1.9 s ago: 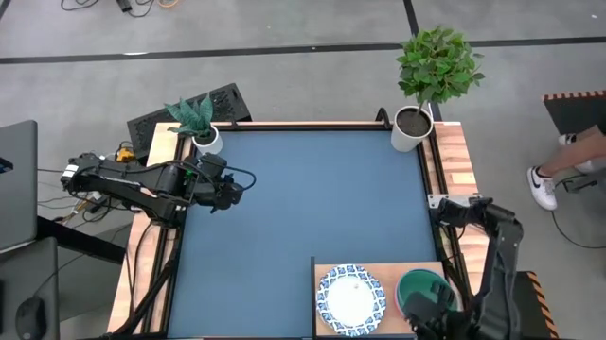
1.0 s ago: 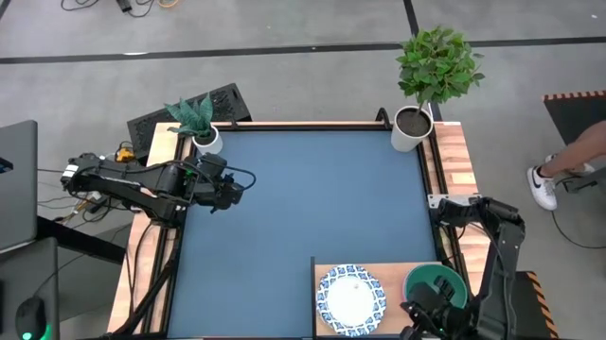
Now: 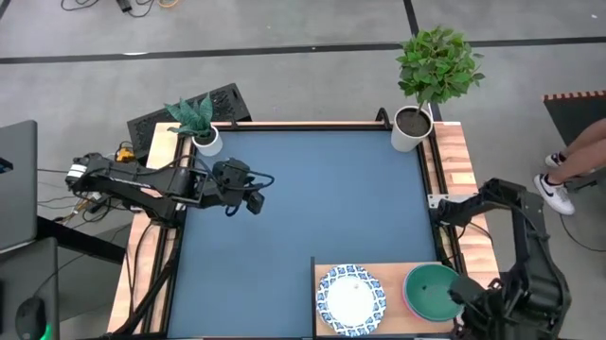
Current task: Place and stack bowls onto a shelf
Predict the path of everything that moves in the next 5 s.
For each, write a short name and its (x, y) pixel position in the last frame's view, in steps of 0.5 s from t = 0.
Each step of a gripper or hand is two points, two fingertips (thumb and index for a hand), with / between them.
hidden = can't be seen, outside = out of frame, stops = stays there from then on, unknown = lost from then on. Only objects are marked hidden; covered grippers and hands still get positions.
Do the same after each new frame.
robot's right gripper: (468, 324)/(468, 324) (461, 322)/(461, 322) (457, 314)/(457, 314) (453, 311)/(453, 311) (452, 304)/(452, 304) (451, 301)/(451, 301) (456, 303)/(456, 303) (454, 300)/(454, 300) (462, 309)/(462, 309) (461, 308)/(461, 308) (457, 303)/(457, 303)

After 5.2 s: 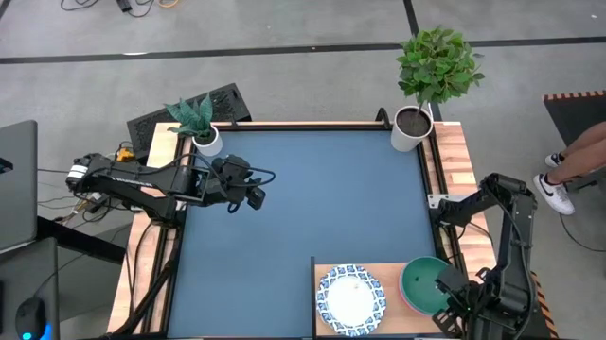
robot's left gripper: (254, 173)/(261, 178) (254, 173)/(261, 178) (257, 172)/(264, 177) (272, 169)/(275, 176) (267, 172)/(263, 181) (251, 162)/(244, 171) (262, 168)/(258, 176) (230, 172)/(226, 178) (231, 179)/(228, 184) (237, 187)/(237, 193) (238, 190)/(238, 197)
robot's right gripper: (457, 303)/(457, 303) (455, 304)/(455, 304) (405, 276)/(405, 275) (399, 180)/(399, 179) (417, 144)/(417, 144) (435, 152)/(434, 151) (424, 160)/(424, 159) (428, 160)/(427, 159) (395, 183)/(395, 183) (386, 195)/(386, 194) (382, 190)/(382, 189)

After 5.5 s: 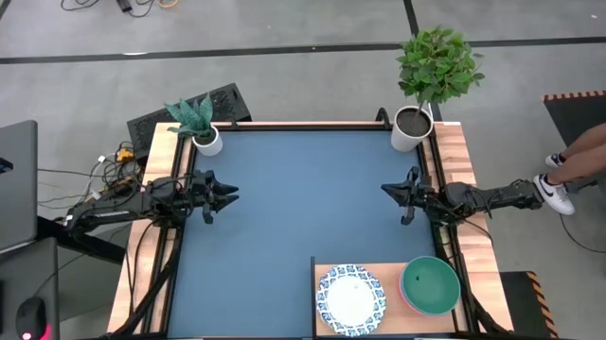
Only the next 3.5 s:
human hand: outside outside (9, 315)/(34, 306) (12, 314)/(37, 305) (15, 312)/(41, 304) (19, 309)/(46, 302) stops

